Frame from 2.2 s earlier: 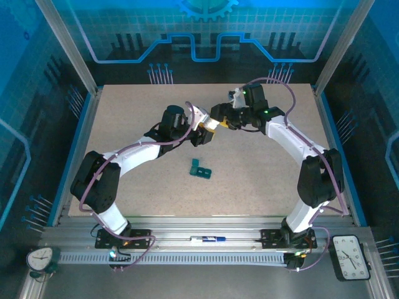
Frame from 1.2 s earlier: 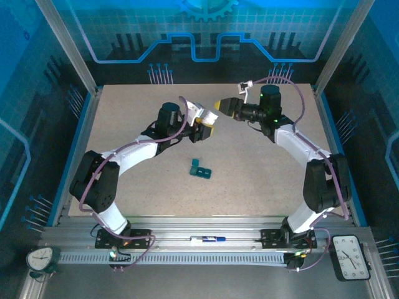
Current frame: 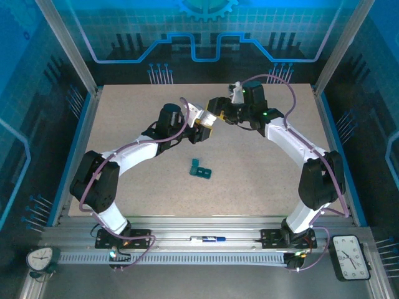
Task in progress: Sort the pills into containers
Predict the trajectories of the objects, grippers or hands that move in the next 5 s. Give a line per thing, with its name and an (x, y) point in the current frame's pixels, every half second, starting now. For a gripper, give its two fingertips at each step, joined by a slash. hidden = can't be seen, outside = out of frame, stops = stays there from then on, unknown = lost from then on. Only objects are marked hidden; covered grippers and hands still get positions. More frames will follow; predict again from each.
robot's right gripper: (206, 108)/(214, 114) (207, 114)/(216, 120) (208, 113)/(213, 117) (210, 116)/(214, 118) (217, 109)/(223, 113) (216, 110)/(223, 117) (209, 111)/(217, 117) (209, 114)/(213, 117) (213, 111)/(218, 112) (219, 105)/(227, 111) (210, 106)/(218, 112)

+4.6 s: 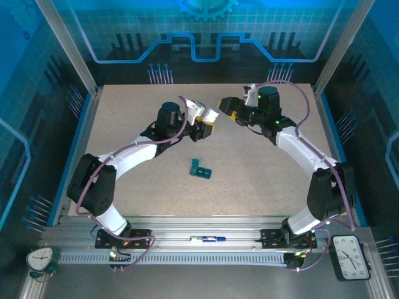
white pill bottle: (207, 122) (207, 120) (207, 118) (207, 115) (210, 114) (212, 112) (214, 111) (213, 112) (212, 112) (213, 115) (214, 117)
white bottle cap: (214, 113) (213, 110) (212, 107) (211, 105) (215, 102) (218, 100) (220, 100) (219, 100) (218, 100) (219, 103) (221, 105)
robot's left gripper: (207, 121)/(213, 126) (208, 122)/(214, 127) (208, 121)/(214, 126) (210, 112)/(215, 117) (214, 105)/(219, 112) (216, 105)/(222, 112) (217, 107)/(222, 114) (217, 110)/(222, 117) (215, 108)/(220, 115) (215, 112)/(220, 118) (216, 114)/(221, 120)
robot's right gripper: (218, 105)/(226, 112) (209, 107)/(217, 113) (209, 110)/(213, 112) (208, 102)/(212, 102) (216, 83)/(225, 86) (218, 91)/(230, 96) (214, 96)/(222, 99) (215, 101)/(220, 100) (219, 98)/(227, 98) (224, 87)/(236, 92) (216, 98)/(228, 103)

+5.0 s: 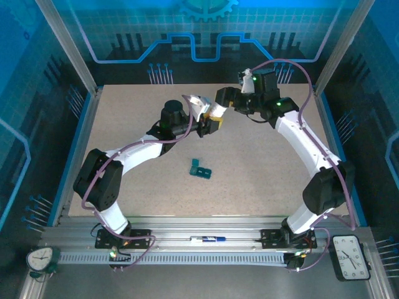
white pill bottle: (214, 117) (214, 118) (214, 118) (214, 117) (214, 116) (213, 115) (213, 116) (213, 116) (213, 116) (211, 113) (207, 111)
robot's left gripper: (216, 114)/(221, 120) (216, 114)/(222, 121) (216, 114)/(222, 121) (217, 115)/(222, 121) (216, 112)/(221, 119) (215, 112)/(220, 119) (215, 113)/(220, 119) (215, 113)/(220, 120) (216, 113)/(221, 119) (214, 111)/(218, 117) (209, 108)/(214, 114)
robot's right gripper: (215, 98)/(227, 103) (215, 100)/(224, 103) (215, 103)/(222, 105) (215, 105)/(220, 104) (216, 101)/(223, 100) (226, 91)/(234, 97) (212, 102)/(222, 106) (213, 104)/(219, 105) (214, 104)/(218, 103) (223, 99)/(226, 97) (235, 116)/(242, 118)

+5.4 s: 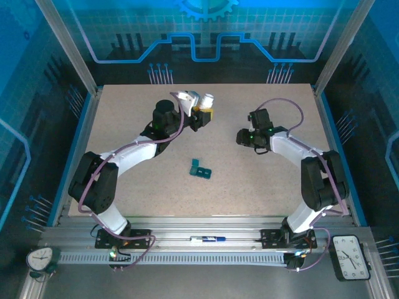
white pill bottle: (204, 108) (204, 108) (204, 108) (200, 108) (193, 106) (189, 105) stops
teal pill organizer: (200, 171) (200, 171) (200, 171) (200, 171) (200, 171) (200, 171) (200, 170) (202, 168) (203, 165) stops
robot's left gripper: (205, 106)/(211, 111) (204, 106)/(211, 111) (204, 106)/(210, 111) (202, 105)/(209, 110) (189, 105)/(197, 109) (187, 104)/(195, 107) stops
robot's right gripper: (240, 139)/(248, 140) (244, 146)/(253, 149) (243, 148)/(255, 151) (233, 140)/(248, 141) (204, 164)/(218, 155) (201, 177)/(213, 164) (200, 177)/(212, 165) (202, 175)/(213, 165) (209, 169)/(219, 160) (205, 165)/(217, 155) (202, 163)/(214, 153)

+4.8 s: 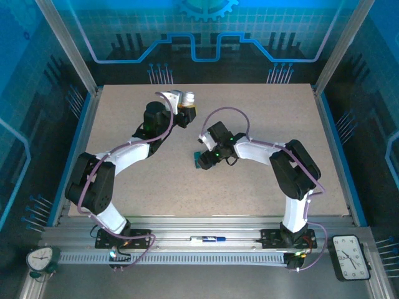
white pill bottle: (188, 105) (188, 105) (188, 105) (187, 105) (187, 105) (187, 105) (185, 109) (183, 121) (184, 134) (186, 147) (187, 153)
robot's left gripper: (187, 104)/(194, 107) (187, 104)/(194, 107) (187, 104)/(194, 107) (186, 104)/(194, 107) (186, 104)/(194, 107) (186, 104)/(194, 107) (184, 106)/(192, 110) (183, 119)/(190, 123) (188, 139)/(195, 143) (187, 150)/(194, 154) (186, 155)/(193, 159)
robot's right gripper: (202, 163)/(215, 153) (201, 163)/(215, 151) (201, 169)/(216, 156) (201, 169)/(215, 155) (200, 162)/(216, 149) (199, 161)/(215, 150) (209, 154)/(228, 147) (212, 154)/(230, 151) (212, 158)/(230, 155) stops

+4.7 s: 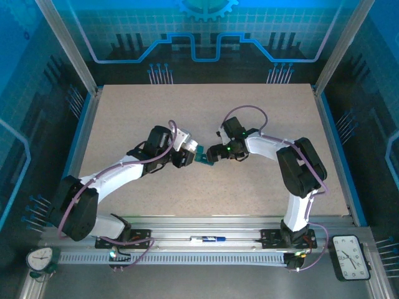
white pill bottle: (186, 151) (188, 153) (189, 155) (190, 157) stops
robot's left gripper: (186, 151)/(193, 156) (186, 157)/(193, 161) (188, 160)/(195, 163) (188, 161)/(196, 165) (187, 165)/(194, 168) (187, 163)/(194, 167) stops

